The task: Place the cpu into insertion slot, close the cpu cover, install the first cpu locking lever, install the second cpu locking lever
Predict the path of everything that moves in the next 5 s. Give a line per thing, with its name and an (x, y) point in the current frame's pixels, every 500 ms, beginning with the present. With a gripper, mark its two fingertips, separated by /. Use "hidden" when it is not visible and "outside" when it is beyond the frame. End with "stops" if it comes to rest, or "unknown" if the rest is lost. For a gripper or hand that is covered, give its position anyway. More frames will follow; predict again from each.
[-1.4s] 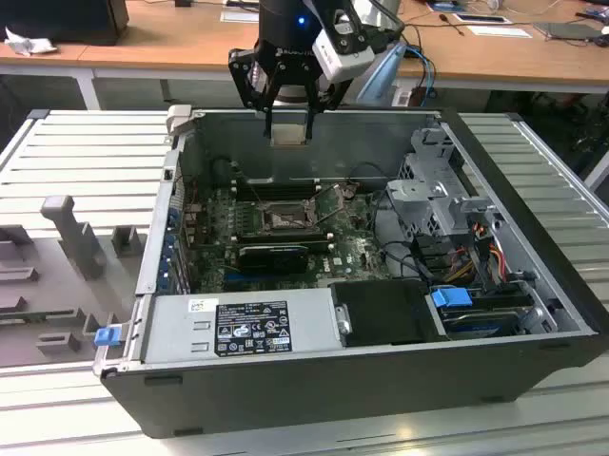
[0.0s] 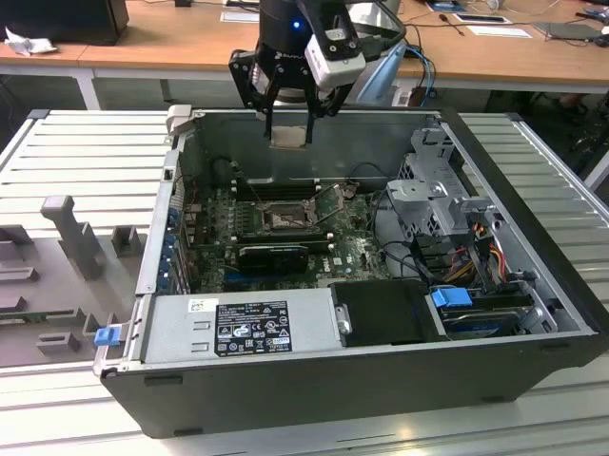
gripper: (306, 141)/(273, 137) (307, 142)/(274, 137) (308, 144)/(276, 137) (308, 145)/(277, 136) (309, 146)/(278, 136) (309, 147)/(280, 136) (309, 148)/(281, 136) (310, 150)/(284, 136) stops

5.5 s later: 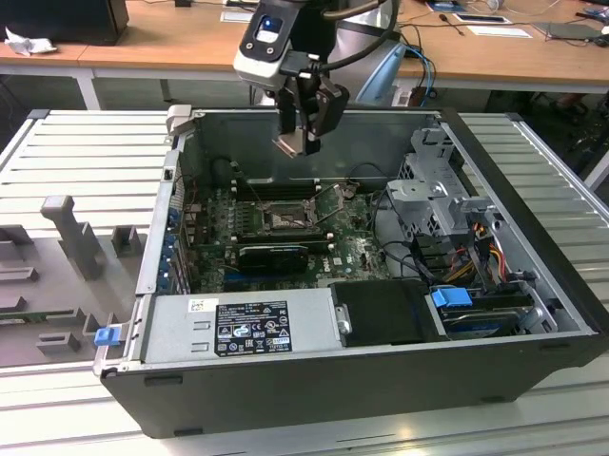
square silver CPU chip: (296, 144) (297, 147) (298, 149) (299, 152) (300, 154) (300, 160) (299, 167) (298, 177) (297, 183) (295, 189) (293, 195)
gripper: (309, 154)/(290, 136) (309, 155)/(292, 137) (308, 157)/(294, 138) (307, 159)/(297, 139) (305, 165)/(299, 145) (304, 173)/(298, 153) (303, 180)/(299, 159) (301, 191)/(298, 170) (301, 197)/(297, 177) (299, 204)/(296, 183) (296, 208)/(293, 187)

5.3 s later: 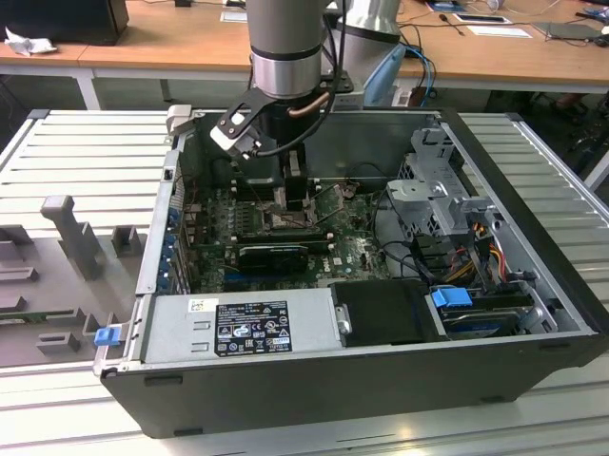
square silver CPU chip: (292, 199) (291, 201) (290, 203) (289, 205) (288, 209) (287, 211) stops
gripper: (294, 211)/(292, 191) (293, 214)/(290, 195) (292, 216)/(289, 196) (290, 218)/(288, 199) (289, 221)/(288, 201) (288, 224)/(287, 205) (288, 225)/(287, 207) stops

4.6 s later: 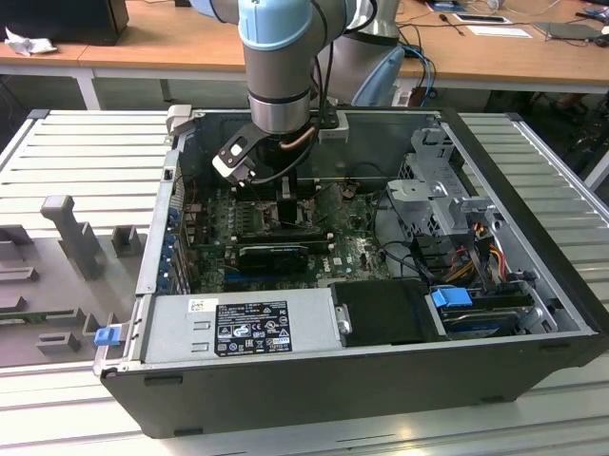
gripper: (288, 228)/(287, 206) (288, 229)/(286, 204) (288, 224)/(287, 206) (287, 214)/(287, 211) (286, 211)/(286, 211) (287, 209)/(287, 209) (291, 208)/(291, 208) (292, 203)/(292, 203) (293, 197)/(293, 197) (294, 187)/(294, 187) (295, 191)/(295, 190)

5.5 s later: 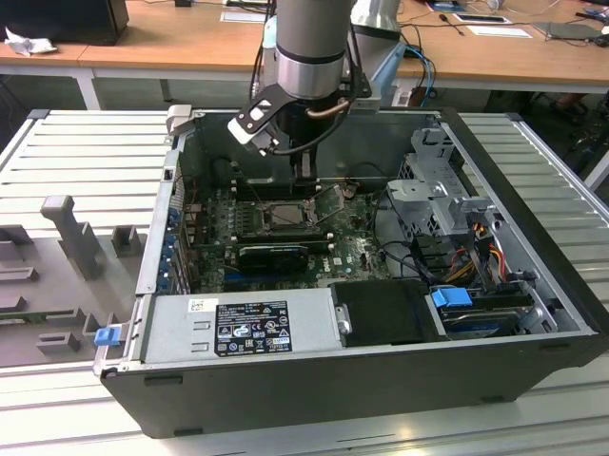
gripper: (300, 194)/(300, 193) (308, 194)/(308, 194) (322, 194)/(322, 194) (332, 194)/(331, 194) (341, 194)/(341, 194) (346, 194)/(346, 194) (350, 194)/(350, 194) (353, 194)/(353, 194) (354, 198)/(354, 198) (352, 198)/(352, 197) (349, 197)/(349, 197)

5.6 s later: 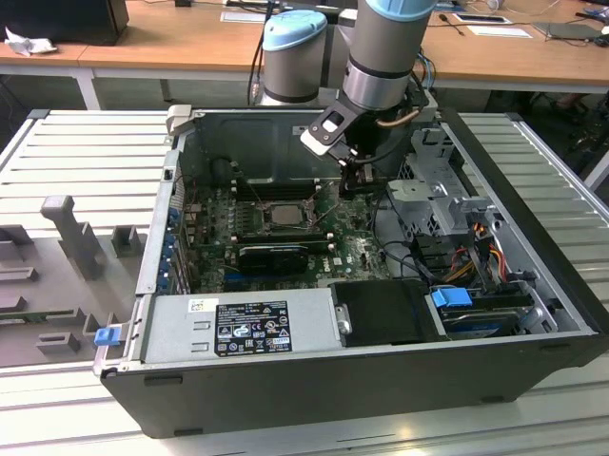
metal CPU socket cover: (324, 201) (316, 199) (308, 198) (301, 199) (293, 208) (287, 215) stops
gripper: (345, 197)/(345, 197) (337, 197)/(336, 197) (324, 198)/(324, 197) (314, 198)/(314, 198) (309, 202)/(309, 202) (302, 205)/(302, 205) (293, 206)/(293, 205) (289, 206)/(289, 205) (288, 205)/(288, 204) (288, 197)/(288, 196) (289, 191)/(289, 191)

